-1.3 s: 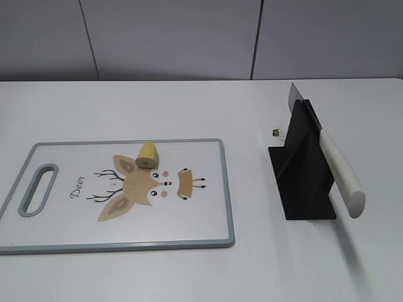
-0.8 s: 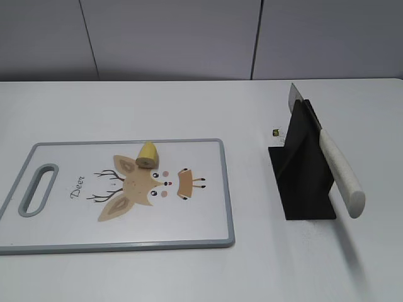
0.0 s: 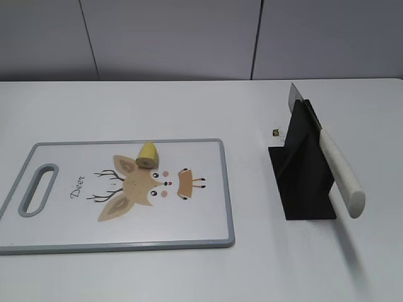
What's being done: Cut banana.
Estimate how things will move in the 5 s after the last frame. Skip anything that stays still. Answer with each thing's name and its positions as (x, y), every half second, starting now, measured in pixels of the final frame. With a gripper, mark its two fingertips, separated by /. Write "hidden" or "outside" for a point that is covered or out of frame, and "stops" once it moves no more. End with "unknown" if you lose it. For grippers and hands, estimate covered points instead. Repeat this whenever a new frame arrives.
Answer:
white-handled knife: (328, 150) (328, 150) (328, 150) (328, 150) (328, 150) (328, 150) (328, 150) (328, 150) (329, 151) (331, 147) (337, 130)
robot's right gripper: outside outside outside outside outside (362, 156)/outside (329, 174)/(373, 173) (316, 193)/(357, 192) (326, 193)/(338, 194) (327, 198)/(340, 198) (332, 166)/(345, 168)

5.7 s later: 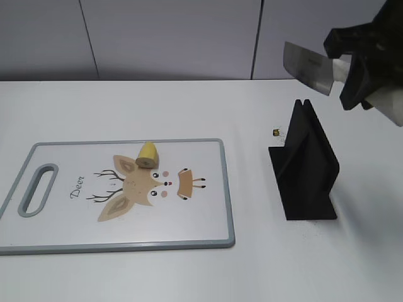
white-handled knife: (345, 82) (321, 29) (286, 1) (231, 41) (201, 81) (174, 88) (167, 98) (163, 107) (167, 118) (171, 130) (167, 137)
robot's left gripper: outside outside outside outside outside (64, 41)/(66, 80) (94, 86)/(93, 117) (99, 108)/(98, 116) (106, 125)/(106, 125) (111, 136)/(111, 136) (111, 142)/(111, 142)
robot's right gripper: (348, 102)/(362, 103) (351, 52)/(363, 48) (309, 14)/(315, 5) (279, 60)/(281, 51) (257, 95)/(257, 87) (228, 96)/(228, 89) (220, 106)/(219, 98) (214, 116)/(214, 109) (219, 125)/(219, 118) (222, 139)/(222, 132) (218, 148)/(218, 141)

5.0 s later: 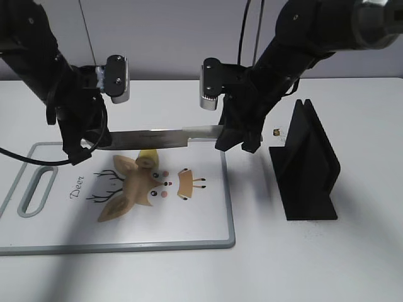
white-handled knife: (167, 137) (168, 140) (169, 143) (171, 149) (171, 151) (170, 149) (168, 146) (166, 142) (163, 135) (170, 135) (174, 107)
round banana slice: (147, 160) (147, 160) (147, 160) (147, 160) (147, 160) (146, 160) (141, 158) (138, 154) (132, 145) (133, 141) (135, 107)
robot's left gripper: (111, 142)/(111, 142) (112, 138)/(112, 138) (115, 145)/(115, 145) (118, 157)/(118, 157) (118, 161)/(118, 161) (116, 161)/(116, 161) (107, 153)/(107, 154) (98, 117)/(99, 146) (63, 70)/(83, 96) (74, 90)/(100, 107) (29, 91)/(64, 106)
robot's right gripper: (218, 148)/(218, 141) (218, 146)/(218, 139) (219, 149)/(219, 142) (219, 163)/(219, 157) (218, 166)/(219, 160) (218, 163)/(218, 156) (217, 152)/(216, 145) (218, 153)/(218, 146) (206, 139)/(208, 133) (202, 150)/(207, 145) (197, 126)/(204, 122)

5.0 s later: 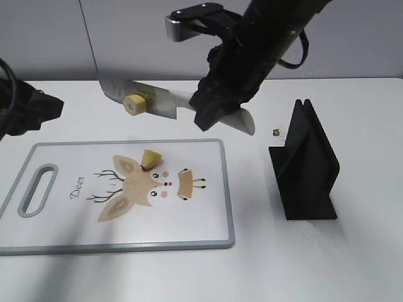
white-handled knife: (174, 104) (243, 83) (338, 72) (356, 107) (351, 116) (339, 129) (333, 129) (341, 124) (339, 132) stops
round banana slice: (135, 104) (198, 72) (294, 52) (316, 78) (313, 85) (302, 102) (300, 101) (307, 95) (308, 99) (264, 143) (240, 157)
robot's left gripper: (27, 92)/(62, 108) outside/(4, 125) outside outside stops
robot's right gripper: (198, 124)/(205, 120) (258, 109)/(269, 105) (357, 105)/(373, 105) (367, 148)/(383, 148) (360, 148)/(375, 148) (341, 161)/(355, 161) (335, 165)/(349, 165) (342, 157)/(356, 157) (338, 179)/(352, 178) (335, 176)/(348, 176) (342, 171)/(355, 171)

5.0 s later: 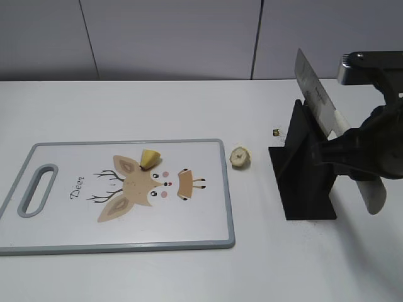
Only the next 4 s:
white-handled knife: (339, 131) (332, 153) stops
robot's right gripper: (342, 171)/(355, 170) (333, 192)/(346, 192) (313, 178)/(358, 178) (371, 97)/outside outside outside stops

